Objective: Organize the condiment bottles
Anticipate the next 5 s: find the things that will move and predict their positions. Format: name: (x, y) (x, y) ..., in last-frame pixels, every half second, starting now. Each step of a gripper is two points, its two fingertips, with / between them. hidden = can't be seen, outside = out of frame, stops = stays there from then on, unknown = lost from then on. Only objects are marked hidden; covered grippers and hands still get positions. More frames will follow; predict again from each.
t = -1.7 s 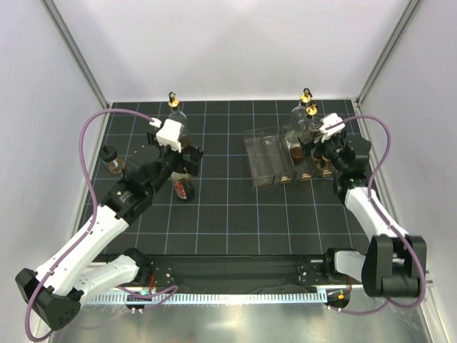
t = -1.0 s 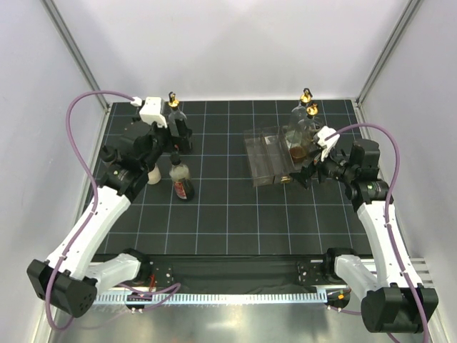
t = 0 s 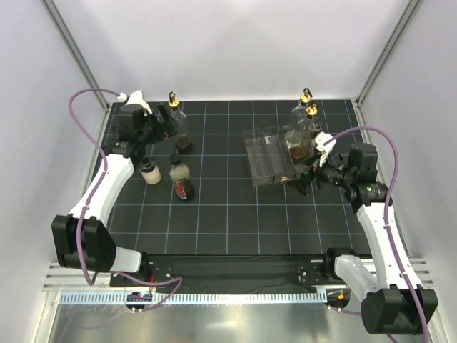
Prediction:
gold-spouted glass bottle: (181, 130) (181, 130) (181, 130) (181, 130) (186, 130) (190, 129) (205, 132) (215, 146) (223, 168) (231, 181) (235, 185)
robot's left gripper: (154, 132)/(177, 124) (158, 130)/(180, 122) (160, 122)/(181, 117) (166, 110)/(185, 109) (173, 102)/(180, 102) (182, 102)/(189, 102) (196, 91)/(203, 92) (215, 109)/(221, 112) (230, 129)/(235, 133) (242, 142)/(246, 147) (248, 149)/(253, 154)
robot's right gripper: (288, 181)/(303, 162) (288, 182)/(302, 163) (287, 182)/(302, 163) (287, 183)/(301, 165) (287, 184)/(301, 165) (287, 184)/(301, 165) (285, 191)/(296, 171) (282, 194)/(291, 172) (271, 199)/(274, 175) (261, 193)/(263, 170) (250, 189)/(249, 166)

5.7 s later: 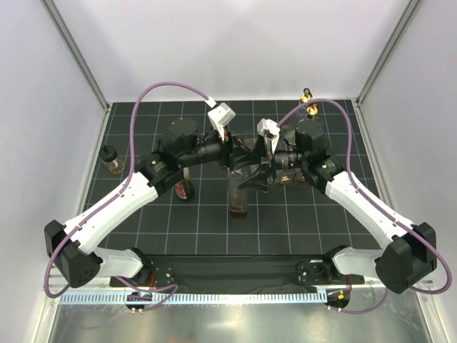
gold-spouted glass bottle: (239, 187) (242, 186) (245, 192) (248, 197) (250, 201) (252, 201) (255, 202) (281, 178) (304, 150) (313, 141) (312, 139)
robot's left gripper: (251, 151)/(256, 156) (253, 149)/(258, 155) (251, 149)/(260, 157) (244, 142)/(261, 157) (232, 132)/(251, 149) (223, 126)/(245, 144) (205, 119)/(230, 138) (190, 133)/(216, 150) (191, 143)/(216, 161) stops
robot's right gripper: (238, 186)/(238, 165) (233, 184)/(233, 167) (234, 186)/(234, 172) (240, 198)/(239, 184) (243, 203)/(242, 189) (245, 202)/(245, 188) (248, 202)/(249, 188) (273, 176)/(279, 163) (298, 143)/(310, 132) (306, 134)/(319, 127) (306, 131)/(318, 124)

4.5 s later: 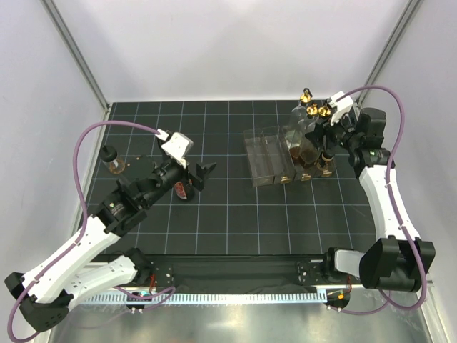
gold-spouted glass bottle: (313, 141) (312, 139) (310, 142) (307, 146) (307, 149) stops
robot's left gripper: (190, 145)/(215, 163) (190, 145)/(215, 163) (190, 145)/(215, 163) (191, 146)/(215, 165) (191, 147)/(215, 165) (192, 147)/(216, 166) (192, 147)/(216, 166) (190, 147)/(215, 164) (189, 146)/(214, 163) (186, 145)/(212, 161) (170, 141)/(199, 150)
robot's right gripper: (306, 134)/(319, 126) (305, 131)/(318, 124) (303, 135)/(315, 128) (300, 142)/(312, 136) (300, 145)/(313, 137) (301, 145)/(322, 132) (311, 143)/(336, 129) (314, 158)/(340, 142) (302, 176)/(322, 155) (291, 192)/(303, 171) (291, 194)/(304, 173)

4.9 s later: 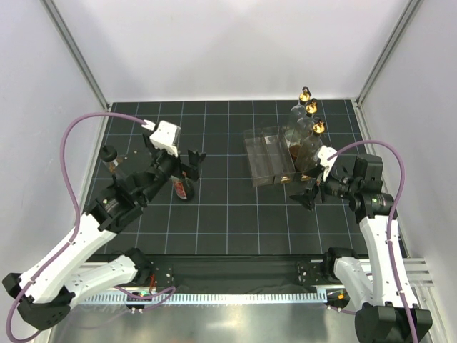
red-labelled sauce bottle: (181, 179) (181, 179) (181, 179) (181, 179) (181, 179) (181, 179) (181, 179) (184, 180) (193, 179) (208, 170) (221, 156)
robot's left gripper: (176, 141)/(204, 153) (143, 144)/(173, 145) (134, 157)/(162, 152) (141, 168)/(168, 162) (144, 173)/(171, 169) (159, 175)/(184, 173) (169, 163)/(186, 163) (178, 160)/(185, 161) (187, 162)/(194, 164) (204, 151)/(211, 154) (218, 134)/(224, 137)

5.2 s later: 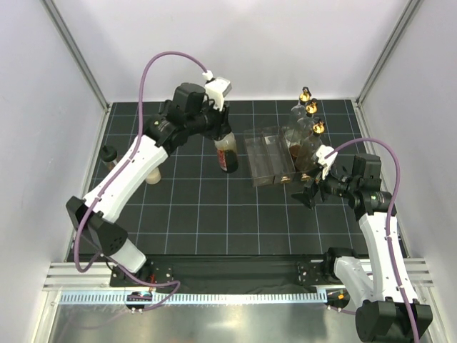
red-labelled sauce bottle: (226, 149) (243, 137) (258, 128) (271, 124) (279, 126) (280, 130) (278, 142) stops
robot's left gripper: (224, 126)/(231, 129) (243, 111)/(249, 114) (260, 101)/(267, 104) (277, 95)/(283, 97) (282, 97)/(288, 100) (284, 101)/(290, 104) (284, 114)/(290, 117) (287, 117)/(300, 126) (280, 101)/(299, 115) (249, 96)/(274, 113) (187, 126)/(215, 142)

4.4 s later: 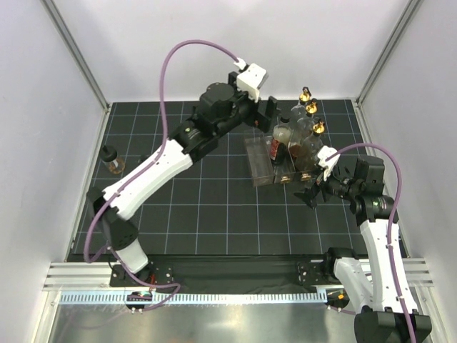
white shaker with black cap: (149, 171) hidden hidden (149, 171) (149, 171) (149, 171) (149, 171) (149, 171) (150, 171) (160, 168) (190, 163)
robot's left gripper: (255, 94)/(280, 110) (194, 124)/(222, 139) (153, 149)/(184, 159) (133, 163)/(165, 169) (118, 167)/(151, 168) (104, 171)/(137, 166) stops
robot's right gripper: (295, 192)/(310, 172) (293, 192)/(306, 171) (260, 193)/(264, 168) (216, 204)/(213, 178) (175, 201)/(175, 175) (152, 186)/(162, 164) (140, 165)/(152, 149) (140, 165)/(149, 154) (139, 162)/(142, 157) (149, 160)/(152, 154) (179, 153)/(183, 148)

